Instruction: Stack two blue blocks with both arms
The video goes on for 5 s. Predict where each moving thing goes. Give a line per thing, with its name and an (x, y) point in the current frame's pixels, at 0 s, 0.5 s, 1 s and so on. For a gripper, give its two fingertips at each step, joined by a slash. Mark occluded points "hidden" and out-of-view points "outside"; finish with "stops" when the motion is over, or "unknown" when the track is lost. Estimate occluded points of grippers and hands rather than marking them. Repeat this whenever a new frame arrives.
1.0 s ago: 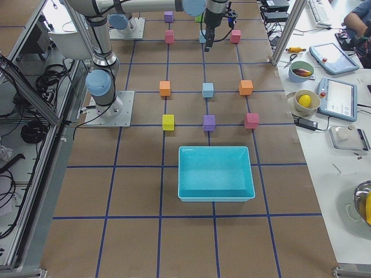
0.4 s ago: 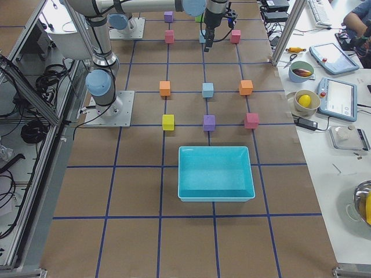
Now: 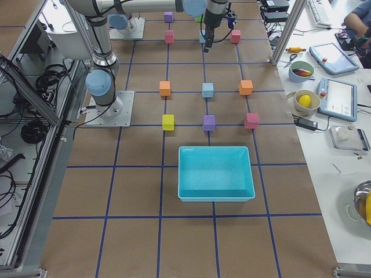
light blue block: (208, 90) (208, 90) (208, 90) (208, 90) (208, 89) (213, 85) (217, 79) (219, 69) (221, 60) stops
left gripper: (206, 52)/(206, 47) (212, 64)/(212, 59) (217, 76)/(218, 71) (212, 85)/(212, 79) (209, 92)/(208, 86) (213, 87)/(213, 81) (217, 81)/(217, 76) (219, 72)/(219, 67) (221, 62)/(221, 58) stops
right gripper: outside outside (209, 28)/(209, 24) (208, 31)/(208, 27) (207, 35)/(207, 30) (205, 37)/(205, 32) (204, 38)/(204, 33) (206, 35)/(206, 30) (208, 32)/(208, 28) (210, 29)/(210, 25) (215, 30)/(215, 26)

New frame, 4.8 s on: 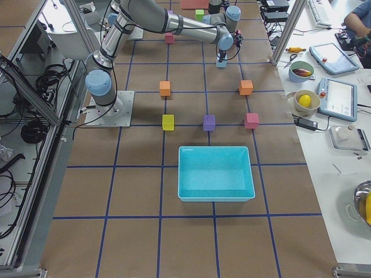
light blue block: hidden hidden hidden (225, 45) (223, 51) stops
left gripper: (221, 62)/(221, 57) (223, 59)/(223, 54) (220, 59)/(220, 54) (210, 60)/(211, 55) (206, 57)/(207, 52) (197, 57)/(197, 52) (195, 56)/(196, 51) (195, 55)/(196, 50) stops
right gripper: (212, 28)/(212, 24) (219, 33)/(219, 29) (224, 39)/(224, 35) (225, 47)/(225, 42) (223, 53)/(223, 48) (222, 55)/(223, 50) outside outside outside outside outside

